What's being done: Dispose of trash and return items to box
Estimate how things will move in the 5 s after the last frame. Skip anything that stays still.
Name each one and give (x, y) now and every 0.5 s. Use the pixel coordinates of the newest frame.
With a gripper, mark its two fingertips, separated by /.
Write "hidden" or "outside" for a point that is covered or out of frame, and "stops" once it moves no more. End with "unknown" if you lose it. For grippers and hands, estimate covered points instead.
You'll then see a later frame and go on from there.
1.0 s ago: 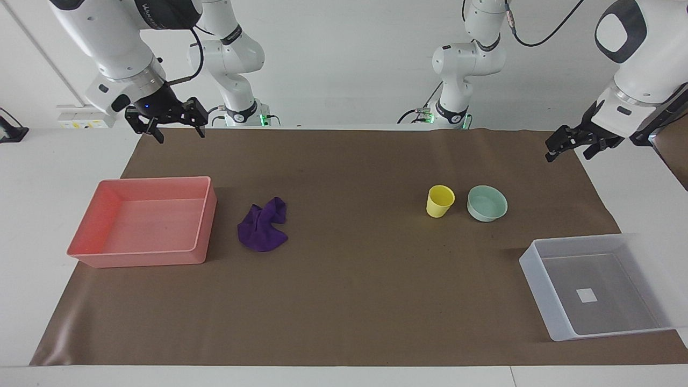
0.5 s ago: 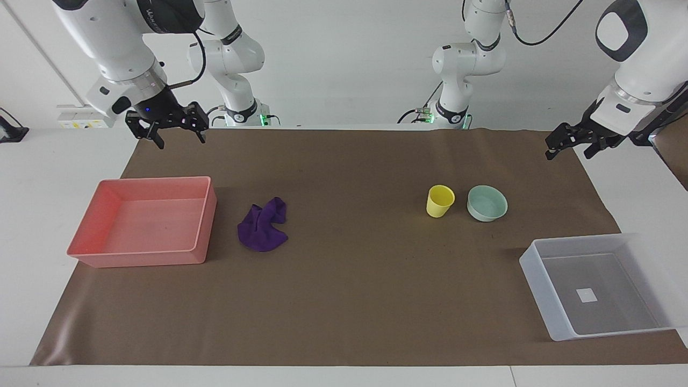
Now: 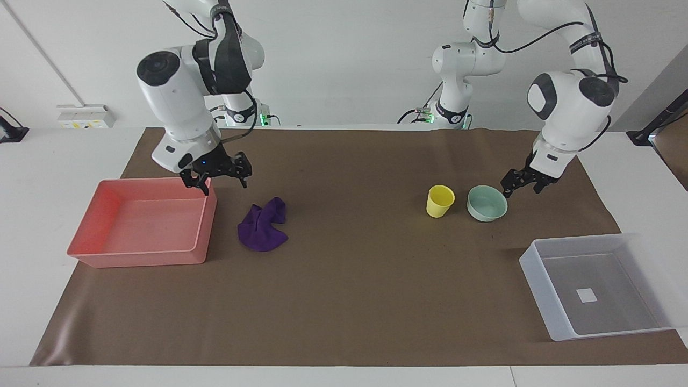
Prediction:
purple cloth: (262, 226) (262, 226) (263, 226) (264, 224) (242, 217) (200, 206) (167, 208) (175, 217) stops
mint green bowl: (487, 203) (487, 203) (487, 201) (531, 205) (582, 244) (593, 290) stops
yellow cup: (440, 201) (440, 201) (440, 201) (440, 201) (440, 201) (440, 201) (440, 201) (440, 201) (440, 201) (442, 202) (476, 212)
robot's left gripper: (507, 197)/(535, 192) (483, 203)/(506, 199) (491, 205)/(494, 205) (542, 191)/(543, 191) (607, 246)/(607, 245) (600, 284)/(602, 283) (605, 261)/(626, 248) (500, 184)/(529, 177) (447, 199)/(474, 195) (453, 204)/(460, 202) (471, 203)/(472, 203)
robot's right gripper: (209, 193)/(243, 187) (236, 224)/(265, 219) (247, 227)/(270, 224) (259, 226)/(263, 225) (249, 213)/(252, 212) (192, 202)/(195, 202) (153, 204)/(157, 204) (166, 215)/(170, 215) (158, 214)/(179, 211) (155, 206)/(186, 201) (180, 192)/(213, 188)

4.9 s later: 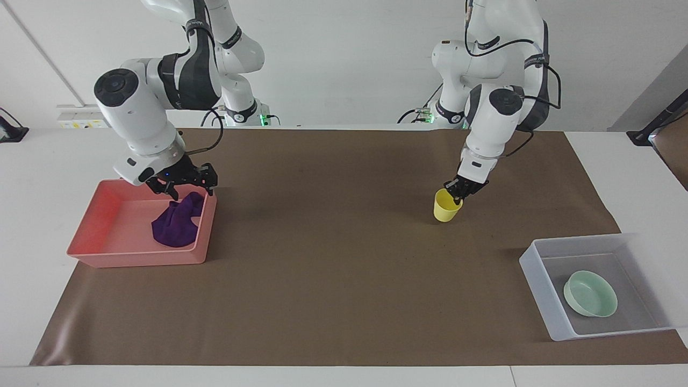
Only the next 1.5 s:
yellow cup: (447, 205) (560, 230) (591, 272) (593, 284)
robot's left gripper: (456, 204)/(458, 204) (574, 218)/(575, 217) (605, 269)/(605, 268) (604, 282)/(615, 270)
robot's right gripper: (178, 198)/(210, 194) (174, 167)/(208, 163) (167, 137)/(202, 133) (168, 134)/(204, 129)

